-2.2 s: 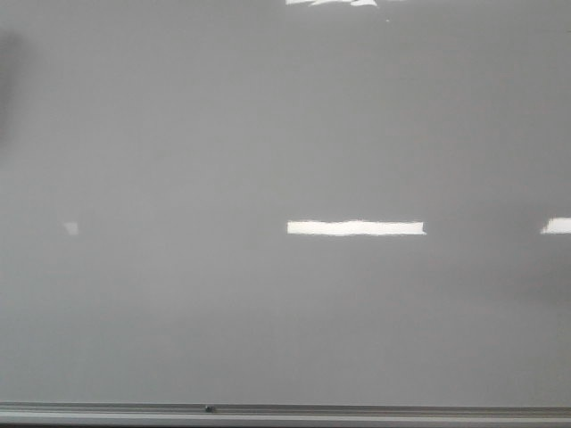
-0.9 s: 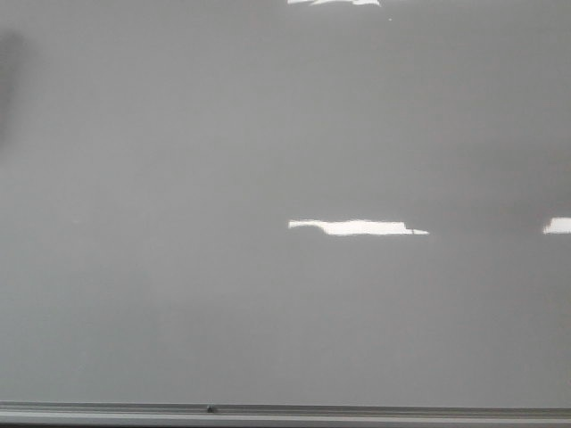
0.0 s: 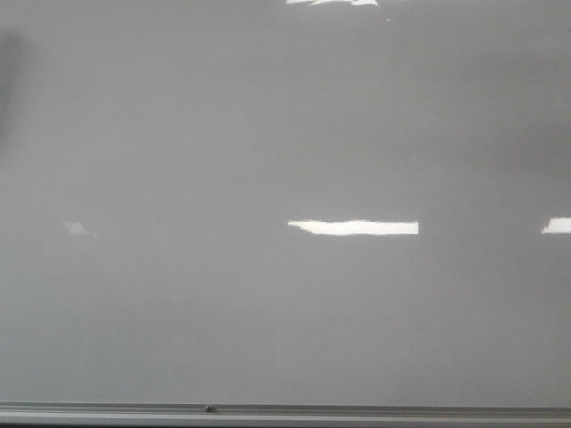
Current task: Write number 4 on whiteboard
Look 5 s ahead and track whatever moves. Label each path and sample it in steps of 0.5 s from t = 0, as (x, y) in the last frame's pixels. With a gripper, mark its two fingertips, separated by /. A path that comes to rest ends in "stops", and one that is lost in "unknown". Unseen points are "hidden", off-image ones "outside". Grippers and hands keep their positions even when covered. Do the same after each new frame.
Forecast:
whiteboard marker with taped magnet: hidden hidden hidden hidden hidden hidden (0, 91) hidden (65, 38) (161, 55) (231, 85)
robot's left gripper: outside outside outside outside outside outside outside outside (26, 65)/(38, 68) (112, 90)/(118, 97) (175, 136)/(177, 146)

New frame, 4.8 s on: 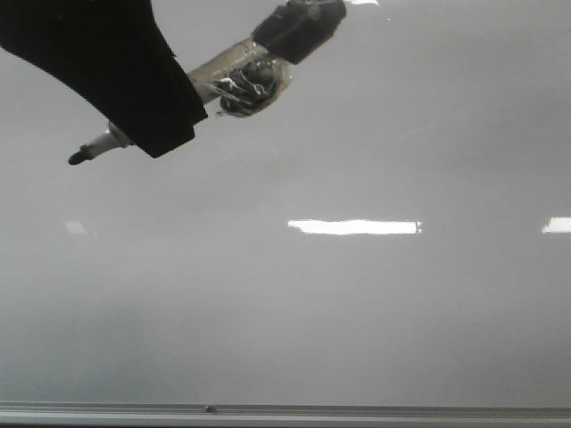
whiteboard marker with taped magnet: (219, 78) (246, 93) (261, 90) (264, 89) (316, 63) (465, 17) (541, 0) (519, 7) (480, 21) (454, 62) (460, 112)
robot's left gripper: (159, 117)/(164, 125) (184, 134)/(185, 145) (198, 123)/(198, 134) (200, 122)/(200, 134) (201, 76)/(208, 117) outside outside outside stops
robot's right gripper: outside (517, 43)/(502, 19) (335, 83)/(337, 55) (330, 74)/(331, 63) (341, 74)/(343, 66) outside outside outside (518, 13)/(541, 12) (477, 67)/(499, 66) (500, 129)/(522, 126)

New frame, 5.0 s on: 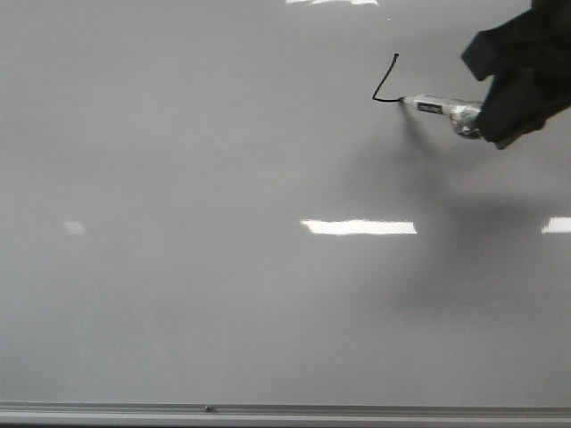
whiteboard marker with taped magnet: (459, 113) (467, 58) (464, 79) (474, 112) (498, 79) (520, 32) (513, 75) (506, 109) (501, 111) (496, 110) (492, 92)
robot's left gripper: outside outside outside outside outside outside outside/(147, 7) (378, 91)/(405, 148) (399, 114)/(411, 137) (405, 121)/(412, 132) (340, 58)/(348, 65)
robot's right gripper: (496, 128)/(518, 125) (503, 82)/(525, 80) (491, 88)/(512, 86) (512, 198)/(533, 194) (563, 72)/outside outside outside outside outside outside outside

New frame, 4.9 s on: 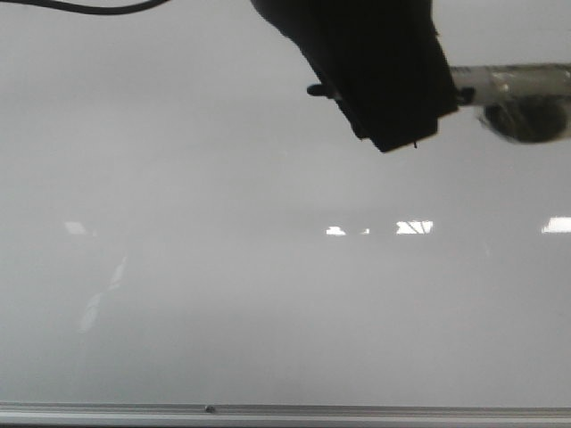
whiteboard marker with taped magnet: (492, 92) hidden hidden hidden (8, 85) (5, 94) stops
robot's left gripper: (387, 103)/(395, 112) outside outside outside outside/(9, 138) outside/(2, 137) outside outside stops

